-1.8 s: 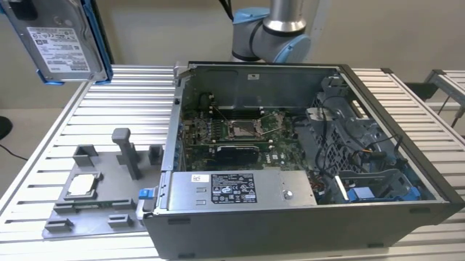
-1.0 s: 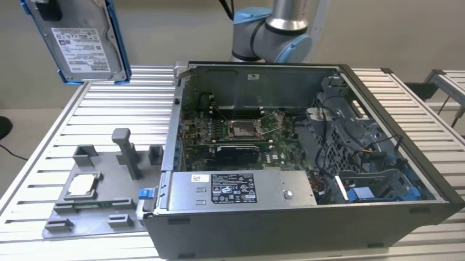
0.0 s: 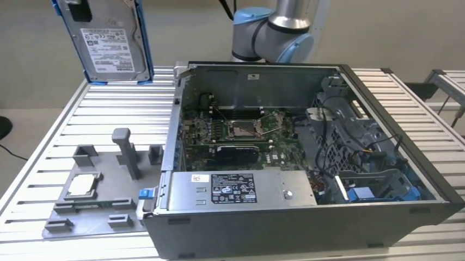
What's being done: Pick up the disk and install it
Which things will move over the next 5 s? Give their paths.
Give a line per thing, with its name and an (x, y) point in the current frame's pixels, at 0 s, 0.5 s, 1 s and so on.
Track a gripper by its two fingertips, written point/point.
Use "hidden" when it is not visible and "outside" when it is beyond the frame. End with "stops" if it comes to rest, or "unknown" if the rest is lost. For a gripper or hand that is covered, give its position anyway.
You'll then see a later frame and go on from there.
hard disk in blue caddy: (107, 36) (119, 36) (133, 36) (147, 36) (162, 36) (175, 36) (188, 36) (200, 36) (212, 36) (224, 36) (235, 36)
gripper: (88, 15)/(88, 15) (102, 15)/(102, 15) (118, 16)/(118, 16) (134, 16)/(134, 16) (149, 16)/(149, 16) (163, 16)/(163, 16) (177, 17)/(177, 17) (190, 17)/(190, 17) (202, 17)/(202, 17) (214, 17)/(214, 17) (226, 18)/(226, 18)

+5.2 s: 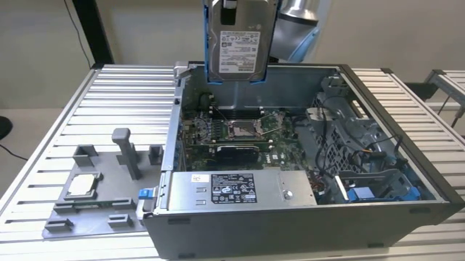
hard disk in blue caddy: (239, 36) (250, 36) (259, 36) (269, 37) (279, 37) (287, 37) (296, 37) (305, 37) (314, 37) (322, 38) (329, 38)
gripper: (230, 18)/(230, 18) (241, 18)/(241, 18) (252, 18)/(252, 18) (262, 19)/(262, 19) (272, 19)/(272, 19) (282, 19)/(282, 19) (291, 19)/(291, 19) (300, 20)/(300, 20) (309, 20)/(309, 20) (318, 20)/(318, 20) (326, 20)/(326, 20)

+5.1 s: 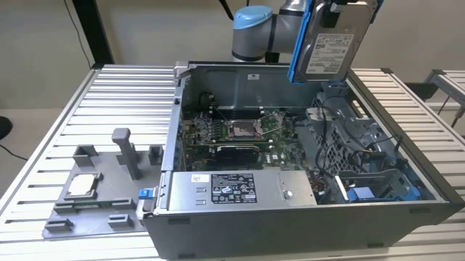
hard disk in blue caddy: (331, 38) (337, 38) (342, 38) (344, 38) (346, 38) (347, 40) (350, 43) (353, 46) (357, 50) (360, 53) (362, 54)
gripper: (328, 20)/(328, 20) (335, 20)/(335, 20) (341, 21)/(341, 21) (343, 21)/(343, 21) (343, 21)/(343, 21) (345, 22)/(345, 22) (348, 25)/(348, 25) (352, 29)/(352, 29) (356, 32)/(356, 32) (359, 36)/(359, 36) (360, 37)/(360, 37)

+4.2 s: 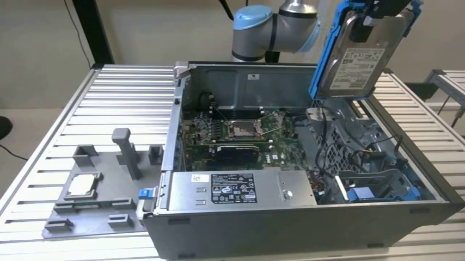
hard disk in blue caddy: (359, 51) (361, 53) (363, 55) (365, 57) (368, 59) (372, 61) (376, 64) (380, 66) (384, 68) (387, 71) (390, 74)
gripper: (357, 34)/(357, 34) (360, 36)/(360, 36) (360, 37)/(360, 37) (362, 38)/(362, 38) (366, 42)/(366, 42) (370, 45)/(370, 45) (373, 44)/(373, 44) (378, 45)/(378, 45) (384, 50)/(384, 50) (388, 53)/(388, 53) (392, 56)/(392, 56)

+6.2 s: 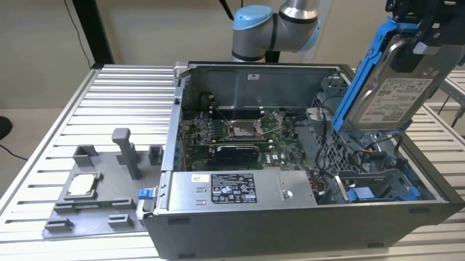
hard disk in blue caddy: (397, 80) (398, 80) (399, 80) (405, 85) (413, 92) (420, 102) (423, 111) (420, 117) (419, 123) (417, 127) (416, 130)
gripper: (399, 61)/(399, 61) (400, 62)/(400, 62) (401, 62)/(401, 62) (405, 66)/(405, 66) (415, 75)/(415, 75) (425, 87)/(425, 87) (425, 94)/(425, 94) (423, 100)/(423, 100) (422, 106)/(422, 106) (420, 111)/(420, 111) (420, 112)/(420, 112)

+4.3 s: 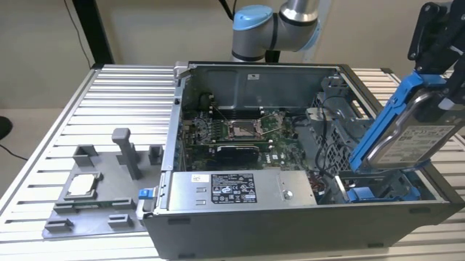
hard disk in blue caddy: (418, 126) (417, 129) (416, 131) (414, 133) (410, 139) (409, 141) (407, 143) (406, 144) (405, 146) (403, 147) (401, 149)
gripper: (421, 109)/(421, 109) (420, 112)/(420, 112) (419, 113)/(419, 113) (417, 118)/(417, 118) (414, 124)/(414, 124) (412, 127)/(412, 127) (411, 128)/(411, 128) (410, 130)/(410, 130) (409, 131)/(409, 131) (408, 132)/(408, 132) (406, 134)/(406, 134)

